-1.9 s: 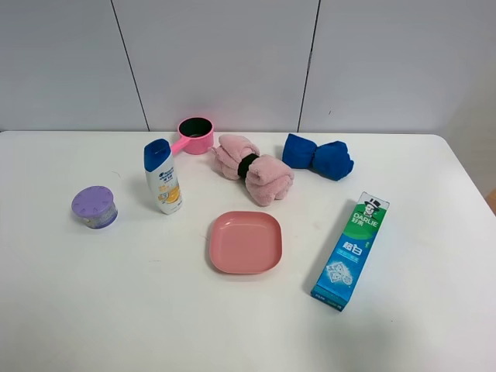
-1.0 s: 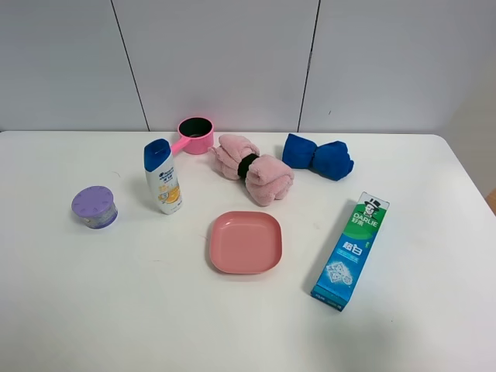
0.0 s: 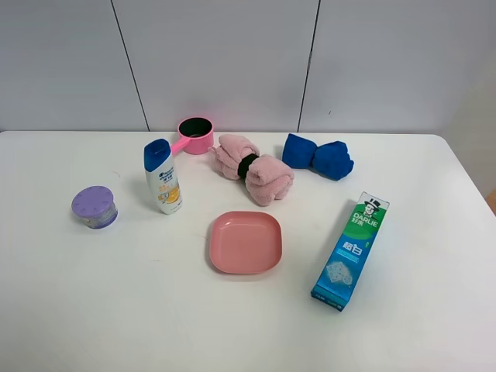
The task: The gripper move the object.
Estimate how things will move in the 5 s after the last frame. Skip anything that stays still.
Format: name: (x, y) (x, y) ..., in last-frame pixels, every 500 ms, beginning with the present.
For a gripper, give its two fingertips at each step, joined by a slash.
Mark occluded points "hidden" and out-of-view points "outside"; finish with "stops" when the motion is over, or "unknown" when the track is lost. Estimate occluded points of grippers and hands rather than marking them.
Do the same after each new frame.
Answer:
green and blue Darlie toothpaste box: (351, 251) (351, 251) (351, 251) (351, 251) (351, 251) (352, 251) (354, 253) (360, 255) (367, 247) (363, 149) (245, 137)
black robot gripper: outside (464, 106)/(494, 139) (414, 145)/(475, 176) (367, 207)/(418, 235) (348, 213)/(394, 243) (332, 235)/(376, 261) (336, 243)/(381, 266) (345, 249)/(376, 265) (350, 243)/(384, 253) (340, 144)/(387, 155) (222, 140)/(267, 137)

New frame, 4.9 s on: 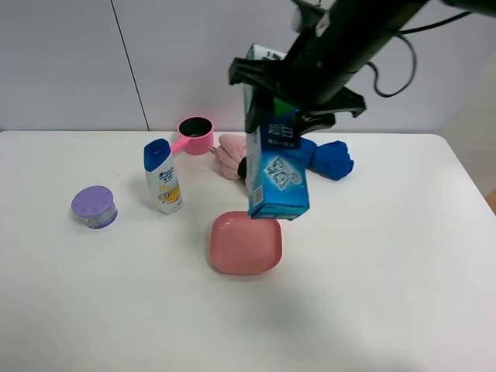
green and blue Darlie toothpaste box: (274, 133) (156, 151) (139, 196) (146, 228) (155, 249) (153, 263) (148, 256) (149, 259) (152, 265) (156, 271) (156, 271)
black robot gripper: (249, 132)/(295, 135) (136, 165)/(177, 145) (128, 215)/(157, 194) (132, 245)/(160, 224) (142, 264)/(167, 243) (137, 274)/(165, 257) (129, 263)/(161, 252) (129, 264)/(164, 254) (131, 269)/(170, 259) (133, 275)/(175, 263) (99, 189)/(160, 174)

